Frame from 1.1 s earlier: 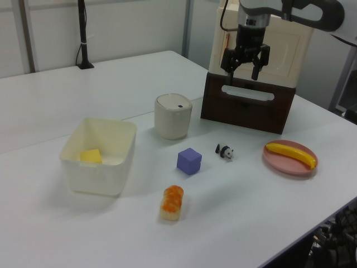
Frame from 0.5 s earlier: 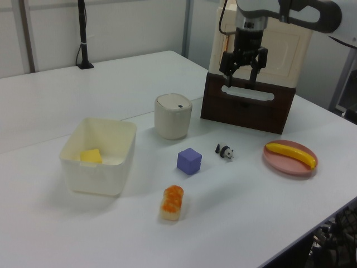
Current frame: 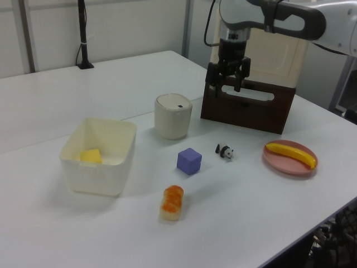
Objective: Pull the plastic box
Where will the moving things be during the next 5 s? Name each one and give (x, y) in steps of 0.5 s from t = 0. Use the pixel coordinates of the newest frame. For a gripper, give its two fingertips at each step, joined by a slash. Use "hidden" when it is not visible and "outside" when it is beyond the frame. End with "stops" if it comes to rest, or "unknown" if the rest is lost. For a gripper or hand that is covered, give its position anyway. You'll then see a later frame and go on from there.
translucent white plastic box: (99, 156) (99, 156) (99, 156) (99, 156) (99, 156) (99, 156) (100, 156) (105, 157) (120, 157) stops
yellow block: (91, 159) (91, 159) (91, 159) (91, 159) (91, 159) (91, 159) (91, 159) (97, 160) (111, 160) stops
gripper: (236, 91)/(215, 97) (207, 105)/(188, 112) (197, 129)/(179, 138) (194, 138)/(177, 148) (165, 113)/(152, 125) (128, 123)/(116, 138) (123, 139)/(115, 157) (135, 143)/(130, 161) (150, 135)/(147, 152) (155, 111)/(143, 125) (223, 84)/(206, 93)

